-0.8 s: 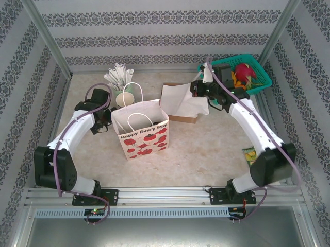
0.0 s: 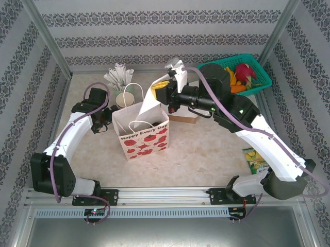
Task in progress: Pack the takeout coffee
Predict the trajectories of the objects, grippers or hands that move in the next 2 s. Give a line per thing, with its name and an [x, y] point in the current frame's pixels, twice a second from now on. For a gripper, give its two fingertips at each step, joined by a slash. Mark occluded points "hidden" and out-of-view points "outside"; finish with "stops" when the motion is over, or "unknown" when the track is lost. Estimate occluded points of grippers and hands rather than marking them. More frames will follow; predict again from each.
white paper napkin: [153, 99] [141, 104] [141, 109] [144, 114] [145, 118]
robot's left gripper: [101, 126]/[117, 116] [97, 121]/[113, 111] [85, 116]/[103, 106] [87, 126]/[104, 121] [98, 119]/[115, 118]
robot's right gripper: [152, 90]/[153, 89] [135, 105]/[136, 104] [150, 106]/[164, 91] [220, 124]/[238, 126] [212, 112]/[228, 111]

